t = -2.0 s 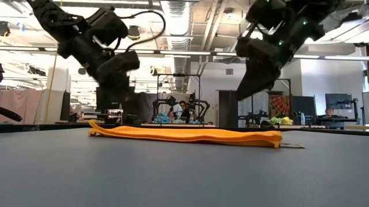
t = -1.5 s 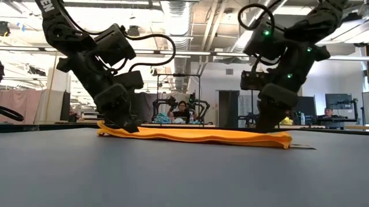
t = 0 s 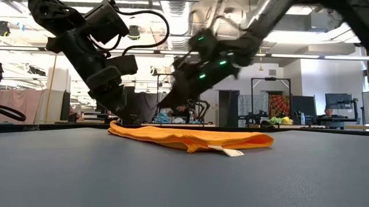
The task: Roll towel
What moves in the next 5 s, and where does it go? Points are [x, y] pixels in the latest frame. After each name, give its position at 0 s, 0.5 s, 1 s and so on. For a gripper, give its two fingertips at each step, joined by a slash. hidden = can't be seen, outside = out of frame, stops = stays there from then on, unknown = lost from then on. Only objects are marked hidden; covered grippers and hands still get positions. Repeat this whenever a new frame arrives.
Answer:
robot's left gripper: [130, 120]/[130, 120] [119, 127]/[119, 127] [113, 128]/[113, 128] [108, 127]/[108, 127] [118, 137]/[118, 137] [131, 123]/[131, 123] [140, 95]/[140, 95] [148, 86]/[144, 85] [165, 111]/[155, 115] [161, 127]/[151, 134] [164, 155]/[160, 159]
robot's right gripper: [155, 109]/[157, 110] [147, 132]/[148, 132] [179, 118]/[179, 118] [172, 129]/[172, 129] [204, 120]/[204, 120] [222, 122]/[222, 123] [231, 123]/[231, 123] [243, 134]/[240, 132] [261, 135]/[251, 129] [260, 158]/[246, 143] [248, 163]/[241, 153]

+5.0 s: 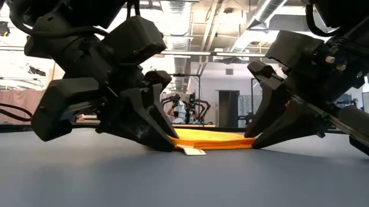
orange towel: [197, 139] [191, 134] [182, 136] [169, 149] [160, 152] [157, 152] [149, 154] [144, 157] [144, 157] [144, 157] [141, 157]
robot's left gripper: [164, 155]/[160, 159] [158, 132]/[158, 132] [85, 123]/[85, 123] [85, 117]/[85, 117] [77, 120]/[77, 120] [73, 126]/[73, 126] [66, 127]/[66, 127] [50, 126]/[50, 126] [51, 123]/[51, 123] [51, 123]/[51, 123] [42, 124]/[42, 124]
robot's right gripper: [248, 163]/[241, 153] [252, 151]/[252, 150] [272, 129]/[265, 131] [297, 92]/[258, 91] [271, 180]/[237, 156] [259, 177]/[227, 149] outside/[205, 190] [265, 157]/[236, 130] [252, 148]/[225, 121] outside/[210, 161] outside/[208, 174]

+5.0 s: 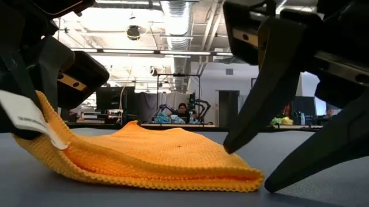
orange towel: [141, 157] [127, 155] [131, 147] [123, 154] [114, 160] [107, 166] [107, 168] [107, 169] [104, 171] [100, 170] [97, 170]
robot's left gripper: [42, 124]/[42, 124] [19, 120]/[19, 120] [25, 115]/[25, 115] outside outside outside outside outside outside outside outside
robot's right gripper: outside/[208, 174] [221, 198]/[220, 196] [254, 169]/[254, 169] [212, 145]/[212, 146] [213, 166]/[213, 167] [227, 156]/[226, 158] [242, 175]/[211, 155] outside/[179, 196] outside/[165, 195] outside/[155, 181] outside

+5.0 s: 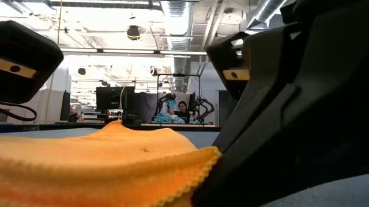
orange towel: [97, 170] [92, 169] [95, 151] [96, 153] [97, 155] [96, 156] [101, 158] [103, 159] [109, 160] [117, 161] [117, 163]
robot's left gripper: outside outside outside outside outside outside [77, 93]/[56, 91] [85, 146]/[80, 147] [81, 164]/[81, 164] [61, 190]/[61, 190] outside
robot's right gripper: outside outside [191, 160]/[191, 160] [205, 161]/[205, 161] [192, 157]/[192, 157] [188, 157]/[188, 157] [196, 160]/[197, 160] [205, 163]/[206, 163] [196, 153]/[204, 168] [220, 155]/[228, 178] [273, 71]/[250, 86]

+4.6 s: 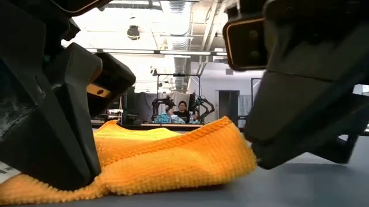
orange towel: [118, 161] [117, 163] [115, 165] [113, 167] [110, 166] [107, 166] [130, 164] [101, 156] [127, 171] [117, 166] [107, 160]
robot's left gripper: [54, 196]/[54, 196] outside outside outside outside [39, 195]/[39, 195] [51, 162]/[51, 162] outside [116, 41]/[116, 41] [146, 142]/[146, 142] [139, 142]/[139, 142]
robot's right gripper: [231, 152]/[237, 174] [304, 76]/[264, 84] [231, 172]/[185, 139] outside/[187, 182] [199, 205]/[177, 173] [199, 203]/[199, 202] outside [177, 176]/[177, 176] [217, 199]/[216, 199] [201, 190]/[201, 190] [170, 175]/[170, 175]

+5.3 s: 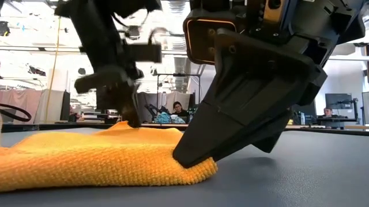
orange towel: [101, 156] [98, 158] [95, 156] [94, 156] [93, 154] [94, 156] [95, 159] [96, 160] [91, 153] [89, 149] [89, 149]
robot's left gripper: [138, 124]/[138, 124] [70, 37]/[70, 37] outside outside outside outside outside outside outside outside [1, 64]/outside
robot's right gripper: [169, 174]/[169, 175] [163, 165]/[163, 166] [160, 165]/[161, 166] [161, 165]/[162, 167] [164, 167]/[165, 169] [170, 169]/[171, 171] [171, 169]/[173, 171] [187, 188]/[188, 189] stops

